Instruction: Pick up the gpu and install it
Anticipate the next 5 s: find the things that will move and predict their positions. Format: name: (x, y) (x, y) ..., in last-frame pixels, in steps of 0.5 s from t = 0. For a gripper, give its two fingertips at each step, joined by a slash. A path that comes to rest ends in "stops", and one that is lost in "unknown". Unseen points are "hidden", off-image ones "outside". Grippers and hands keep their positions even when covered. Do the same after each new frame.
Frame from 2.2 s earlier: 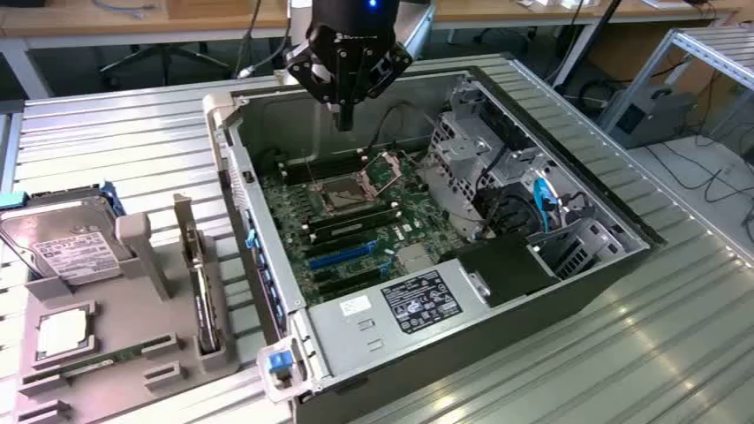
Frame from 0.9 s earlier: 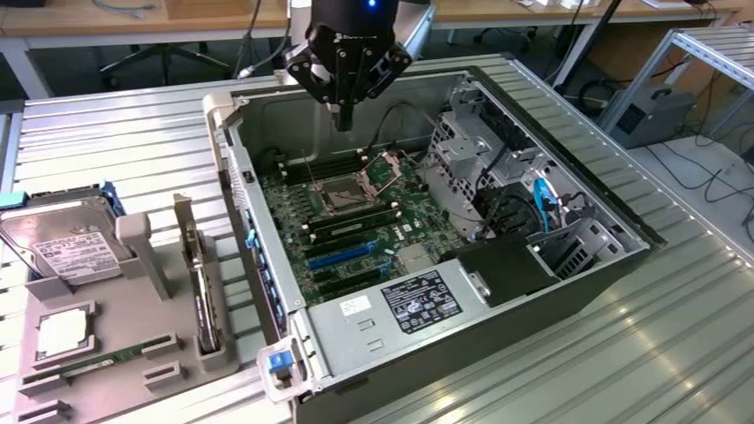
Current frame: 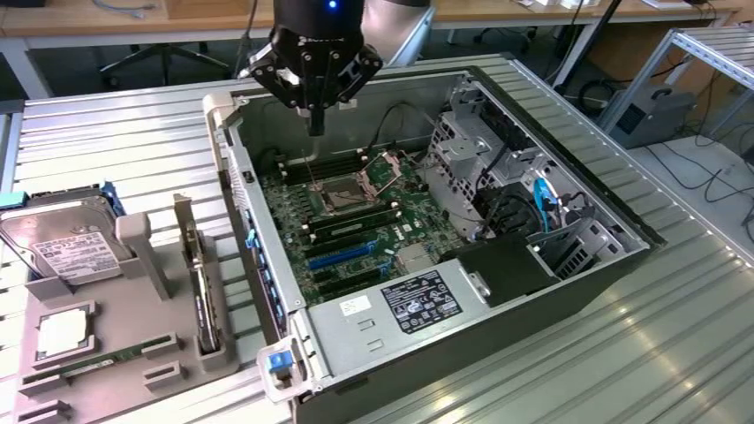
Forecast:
gripper: (317, 127)/(316, 127) (301, 130)/(301, 130) (282, 133)/(281, 133) (251, 139)/(251, 139) (221, 144)/(221, 144) (199, 149)/(199, 149) (178, 153)/(177, 153) (178, 166)/(177, 166) (179, 188)/(178, 188) (179, 213)/(178, 213) (178, 225)/(177, 225)

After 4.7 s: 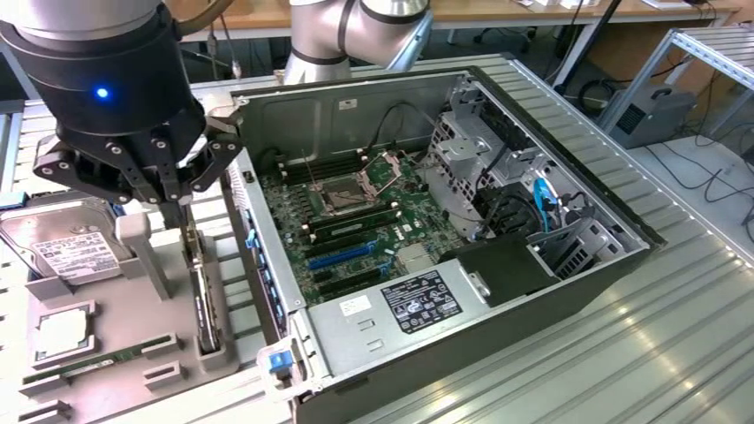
gripper: (179, 217)/(178, 217) (178, 226)/(177, 226) (176, 227)/(175, 227) (172, 232)/(172, 232) (172, 232)/(172, 232) (172, 232)/(172, 232) (176, 231)/(169, 233) (190, 232)/(156, 239) (193, 238)/(160, 245) (197, 248)/(165, 255) (199, 254)/(168, 261)

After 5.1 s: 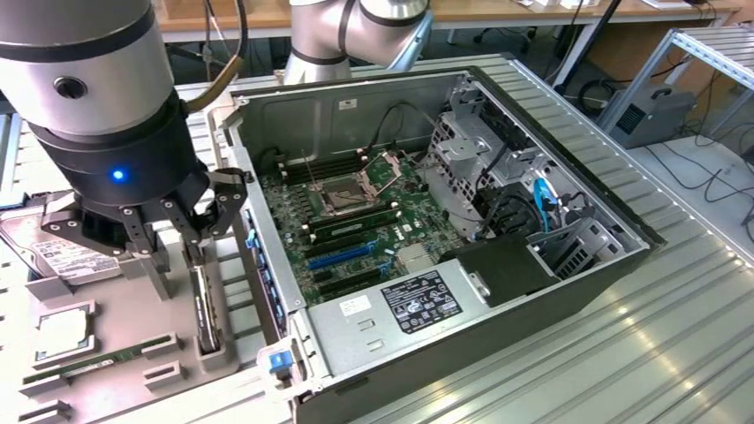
gripper: (199, 256)/(168, 262) (202, 262)/(172, 269) (204, 269)/(175, 276) (207, 275)/(178, 282) (210, 283)/(182, 290) (213, 287)/(186, 294) (214, 289)/(186, 295) (217, 289)/(183, 297) (219, 293)/(185, 301) (218, 287)/(185, 295) (218, 286)/(186, 294)

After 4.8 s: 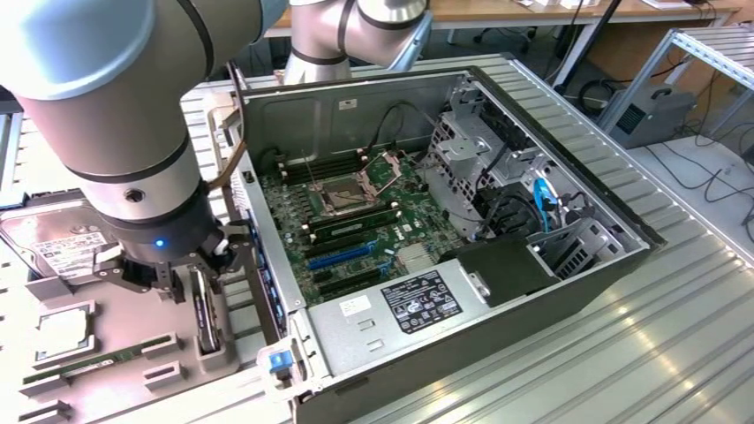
graphics card: (200, 284) (200, 284) (200, 284) (200, 284) (200, 284) (199, 284) (199, 284) (199, 282) (196, 275) (193, 268) (188, 256)
gripper: (217, 284)/(185, 292) (218, 287)/(187, 295) (218, 289)/(187, 297) (218, 289)/(187, 297) (218, 289)/(187, 297) (212, 291)/(194, 295) (211, 291)/(195, 295) (211, 291)/(195, 295) (210, 287)/(194, 291) (205, 274)/(188, 278) (200, 259)/(182, 263)

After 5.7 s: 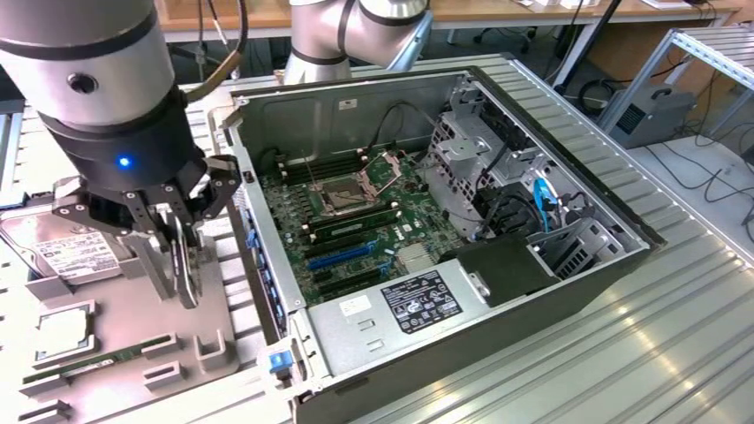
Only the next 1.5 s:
graphics card: (180, 238) (174, 222) (165, 202) (154, 179)
gripper: (191, 236)/(172, 240) (184, 219)/(164, 223) (174, 192)/(152, 196) (164, 165)/(140, 168)

